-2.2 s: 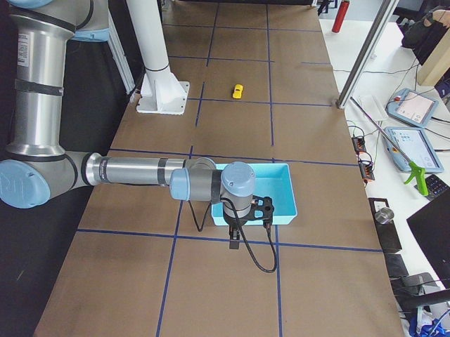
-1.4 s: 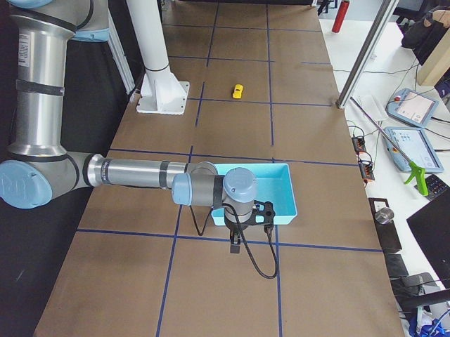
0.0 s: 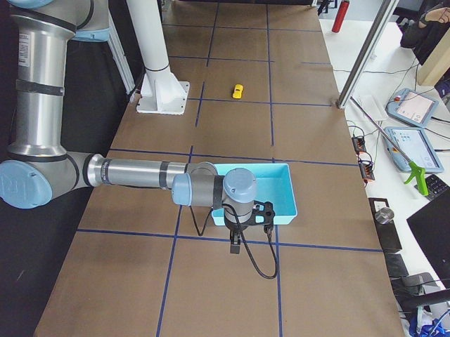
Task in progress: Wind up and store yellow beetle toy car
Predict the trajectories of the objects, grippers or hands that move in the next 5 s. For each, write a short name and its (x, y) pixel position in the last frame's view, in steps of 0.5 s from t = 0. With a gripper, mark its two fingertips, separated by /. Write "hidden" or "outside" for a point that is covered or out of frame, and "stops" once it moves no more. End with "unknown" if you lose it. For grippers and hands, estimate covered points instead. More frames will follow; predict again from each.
robot's left gripper: outside/(254, 2) (268, 14)/(259, 19) (262, 37)/(250, 40) (258, 56)/(243, 58) (257, 71)/(241, 70) (246, 82)/(231, 80) (242, 87)/(227, 86) (244, 89)/(229, 89) (245, 92)/(230, 91) stops

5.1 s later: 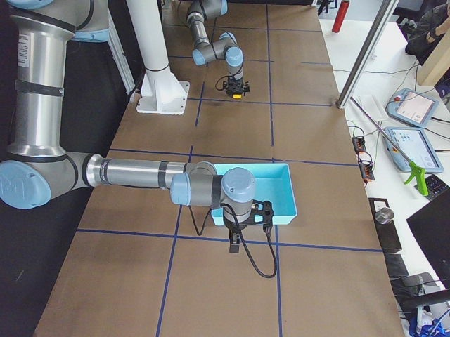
yellow beetle toy car: (238, 91) (237, 91) (237, 91) (238, 92) (238, 94) (239, 95) stops
robot's left gripper: (245, 95)/(231, 94) (243, 95)/(231, 95) (241, 96)/(233, 95) (243, 95)/(235, 94) (245, 96)/(237, 96) (246, 98)/(238, 99) (245, 102)/(236, 103) stops

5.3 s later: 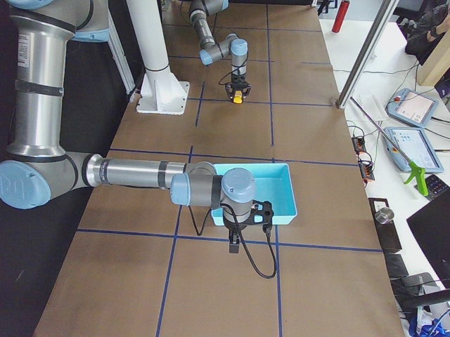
yellow beetle toy car: (238, 97) (240, 91) (244, 102) (249, 124) (254, 140) (258, 156) (259, 163) stops
robot's left gripper: (243, 101)/(235, 101) (244, 96)/(236, 96) (257, 76)/(243, 78) (257, 64)/(242, 66) (258, 54)/(243, 56) (259, 29)/(246, 33) (261, 2)/(252, 8) outside outside outside outside
robot's right gripper: (235, 222)/(234, 247) (235, 222)/(234, 247) (235, 222)/(234, 247) (235, 222)/(234, 247) (235, 222)/(234, 247) (236, 222)/(235, 247) (258, 196)/(260, 219) (264, 158)/(270, 177) (258, 136)/(269, 151) (250, 125)/(265, 136) (244, 131)/(264, 134)

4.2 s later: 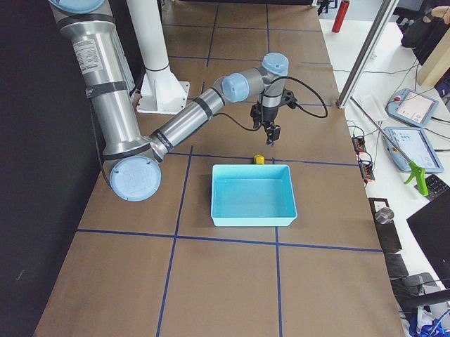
yellow beetle toy car: (259, 163) (259, 163) (259, 163) (259, 163) (259, 163) (260, 163) (260, 163) (260, 163) (259, 151) (257, 138) (250, 159)
robot's right gripper: (255, 128)/(268, 142) (245, 126)/(263, 133) (246, 138)/(265, 139) (252, 152)/(271, 151) (252, 158)/(270, 158) (250, 161)/(269, 162) (250, 164)/(268, 165) (255, 161)/(265, 161) (255, 148)/(264, 149) (250, 137)/(261, 137) (242, 161)/(253, 161)

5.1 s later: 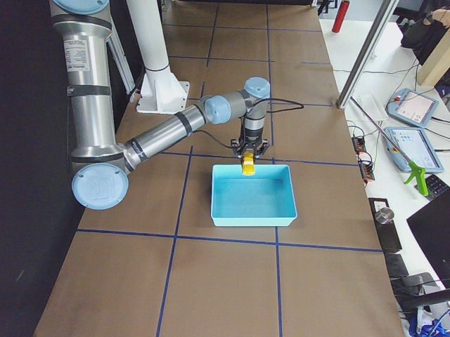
yellow beetle toy car: (248, 164) (249, 174) (249, 184) (250, 194) (250, 195) (250, 196) (250, 196) (250, 196) hidden hidden hidden
robot's right gripper: (241, 166)/(252, 166) (246, 183)/(257, 184) (244, 189)/(254, 189) (245, 191)/(254, 191) (243, 191)/(255, 191) (243, 188)/(264, 188) (250, 185)/(273, 192) (246, 183)/(263, 200) (238, 208)/(247, 232) (239, 223)/(241, 250) (245, 222)/(245, 248)

